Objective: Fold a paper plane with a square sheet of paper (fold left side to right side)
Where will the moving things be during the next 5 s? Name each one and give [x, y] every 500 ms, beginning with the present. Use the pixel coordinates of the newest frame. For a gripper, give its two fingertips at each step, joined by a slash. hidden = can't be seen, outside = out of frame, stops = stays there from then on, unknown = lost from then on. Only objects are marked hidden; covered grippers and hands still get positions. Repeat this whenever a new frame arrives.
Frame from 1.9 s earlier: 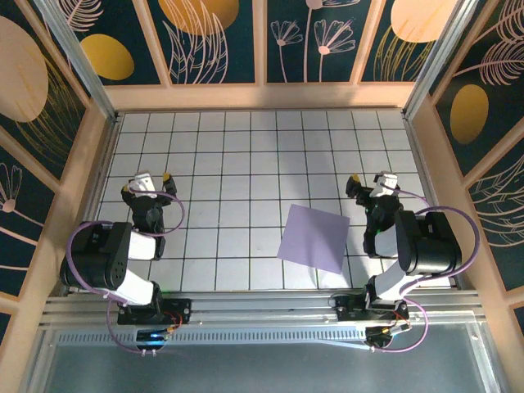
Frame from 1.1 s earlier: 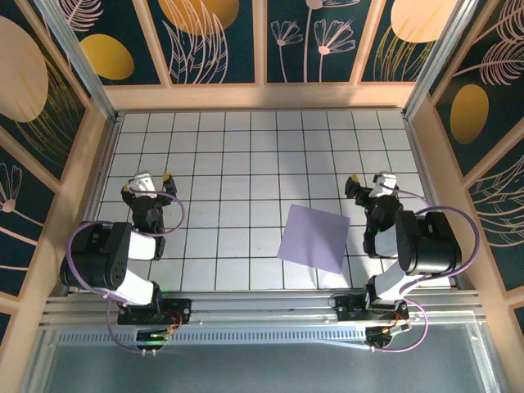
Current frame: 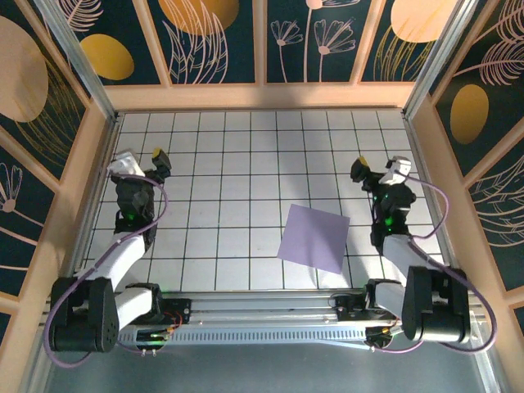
purple square paper: [314, 238] [314, 238] [312, 238] [295, 222] [282, 211] [282, 211] [282, 211] [281, 211] [280, 210] [279, 208] [286, 189]
robot's left gripper: [127, 161]/[156, 150] [177, 186]/[194, 174] [205, 201]/[220, 190] [202, 201]/[218, 190] [203, 200]/[218, 190] [229, 210]/[240, 204] [263, 219]/[270, 216] [262, 224]/[267, 222] [262, 224]/[268, 222] [255, 214]/[266, 209] [223, 192]/[233, 185]
robot's right gripper: [362, 158]/[389, 164] [314, 184]/[332, 192] [284, 212]/[301, 219] [265, 203]/[283, 207] [248, 194]/[266, 196] [279, 172]/[303, 176] [286, 189]/[311, 192] [283, 195]/[308, 196] [276, 208]/[296, 207] [280, 210]/[289, 209] [284, 185]/[289, 187]

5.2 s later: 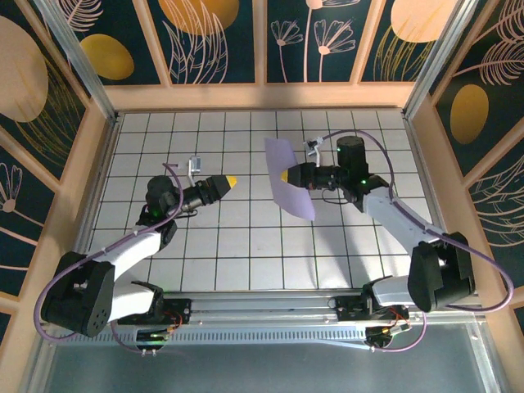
purple square paper: [288, 179] [266, 184] [263, 182] [263, 188] [265, 201] [267, 211] [265, 215] [265, 216] [269, 215] [275, 215] [276, 214]
robot's left gripper: [228, 182]/[235, 179] [235, 166]/[238, 171] [246, 175]/[247, 179] [247, 178]/[248, 179] [249, 185]/[249, 185] [248, 210]/[248, 210] [246, 214]/[246, 214] [246, 213]/[249, 212] [252, 209]/[259, 206] [263, 207]/[271, 204] [267, 211]/[270, 210]
robot's right gripper: [281, 177]/[283, 177] [267, 184]/[267, 183] [262, 180]/[263, 179] [264, 181]/[265, 180] [279, 175]/[288, 176] [291, 193]/[299, 196] [287, 210]/[288, 210] stops

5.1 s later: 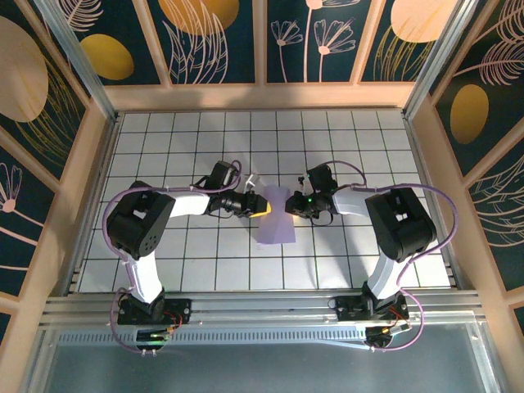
robot's left gripper: [267, 211]/[270, 210] [267, 210]/[268, 210] [267, 210]/[268, 210] [268, 210]/[268, 209] [267, 210]/[270, 208] [255, 207]/[264, 204] [259, 217]/[269, 215] stops
robot's right gripper: [286, 211]/[289, 212] [287, 211]/[290, 212] [288, 206]/[298, 210] [275, 211]/[283, 215] [275, 210]/[277, 211] [282, 213]/[282, 213] [285, 216]/[285, 216] [285, 216]/[286, 217] [293, 205]/[303, 208] [304, 198]/[314, 202] [304, 200]/[315, 204]

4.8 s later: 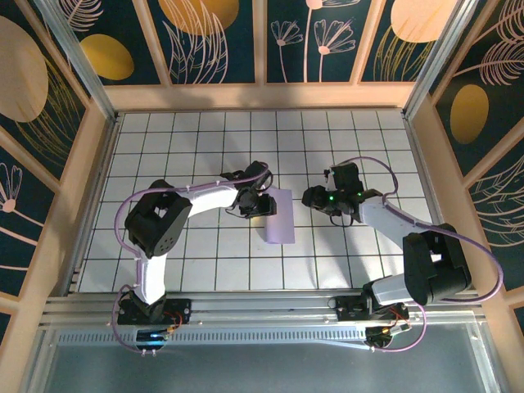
robot's right gripper: [304, 200]/[315, 204] [304, 200]/[315, 204] [304, 200]/[315, 204] [305, 201]/[315, 205] [305, 201]/[315, 205] [304, 201]/[315, 205] [300, 206]/[308, 209] [289, 215]/[293, 217] [290, 214]/[295, 215] stops

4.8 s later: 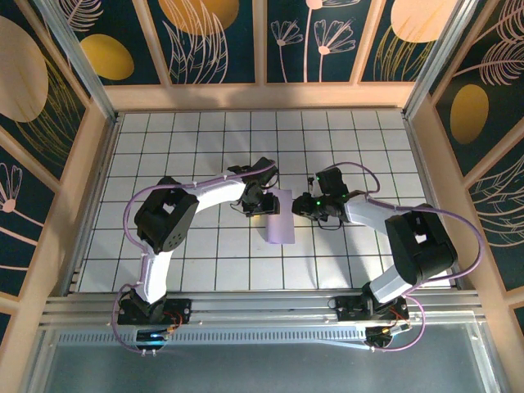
robot's left gripper: [260, 216]/[274, 215] [260, 216]/[274, 215] [260, 216]/[274, 215] [260, 216]/[274, 215] [260, 215]/[275, 213] [265, 201]/[273, 199] [274, 215]/[275, 214] [269, 221]/[270, 221] [262, 220]/[263, 220] [268, 209]/[268, 209] [270, 220]/[270, 220]
robot's right gripper: [293, 210]/[298, 212] [295, 208]/[300, 210] [292, 212]/[296, 213] [286, 219]/[288, 220] stops

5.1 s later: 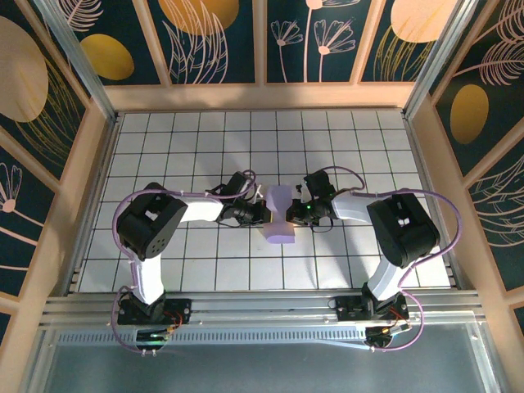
robot's left gripper: [270, 220]/[270, 220] [270, 220]/[270, 220] [270, 220]/[270, 220] [270, 221]/[271, 221] [267, 230]/[267, 230] [265, 232]/[265, 232] [272, 229]/[272, 229] [270, 238]/[270, 238] [262, 235]/[262, 235] [270, 224]/[270, 224] [273, 225]/[273, 225]
robot's right gripper: [287, 221]/[288, 221] [286, 218]/[286, 218] [273, 207]/[273, 207] stops

